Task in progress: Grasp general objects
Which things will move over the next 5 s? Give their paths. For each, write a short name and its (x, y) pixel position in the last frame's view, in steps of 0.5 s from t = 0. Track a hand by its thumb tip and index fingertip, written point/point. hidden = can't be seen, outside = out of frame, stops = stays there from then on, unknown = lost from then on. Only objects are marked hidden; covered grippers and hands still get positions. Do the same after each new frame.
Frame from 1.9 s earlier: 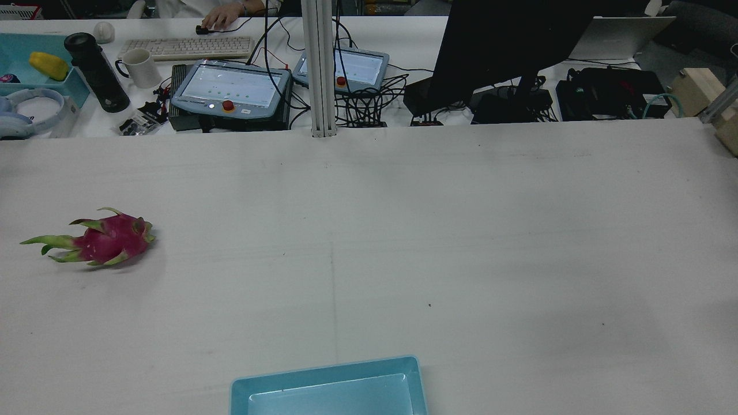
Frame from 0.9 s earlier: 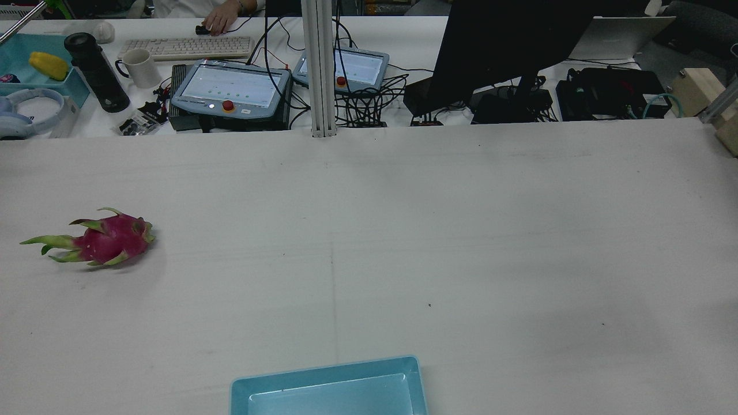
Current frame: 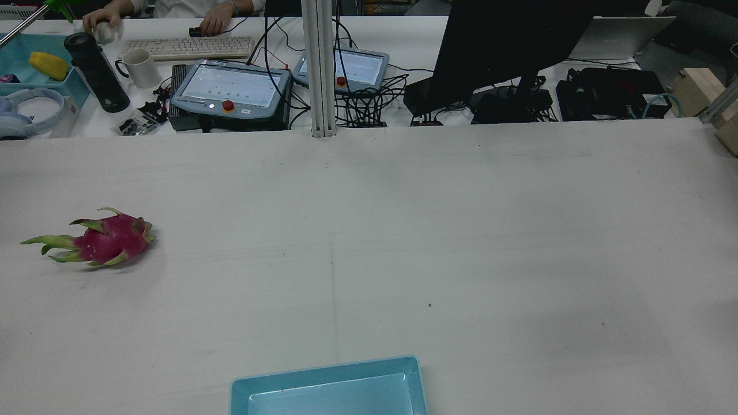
five-fingered robot hand: outside outside outside outside outside (22, 252)/(52, 183) (57, 257)/(72, 193) (78, 274)/(90, 211) (86, 278)/(96, 216) (95, 280)/(102, 220) (107, 277)/(110, 219)
human hand on the left: (113, 25)/(93, 30) (113, 18)/(97, 20) (110, 18)/(94, 20) (125, 20)/(111, 22) (161, 15)/(154, 23) (185, 12)/(181, 23) stops
human hand on the right: (201, 28)/(205, 33) (199, 28)/(204, 35) (199, 28)/(204, 35) (198, 25)/(202, 32) (193, 14)/(194, 21) (188, 8)/(187, 14) stops

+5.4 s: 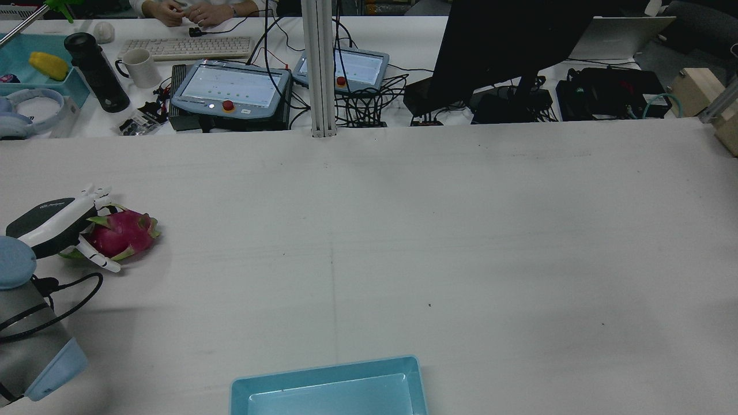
pink dragon fruit: (116, 235) (115, 229) (116, 222) (119, 196) (119, 160) (166, 161) (240, 245) (276, 302) (298, 342) (314, 374) (328, 387)
five-fingered robot hand: (118, 270)/(118, 214) (113, 257)/(121, 212) (121, 246)/(120, 208) (128, 214)/(121, 180) (127, 183)/(121, 143) (168, 188)/(165, 143) (235, 273)/(239, 225) (268, 333)/(274, 281) (287, 375)/(297, 319) (302, 406)/(323, 344) (277, 414)/(343, 355)

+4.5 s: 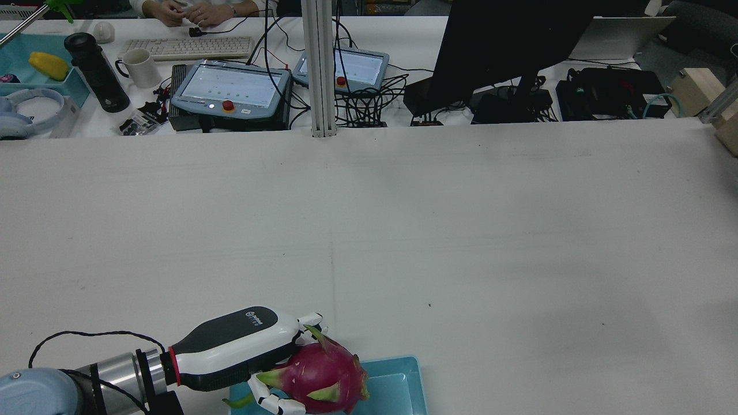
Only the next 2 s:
pink dragon fruit: (316, 377) (330, 388) (293, 411) (286, 413) (284, 411)
five-fingered robot hand: (303, 409)/(325, 346) (274, 414)/(345, 356) (267, 414)/(346, 377) (261, 368)/(320, 339) (255, 316)/(291, 295)

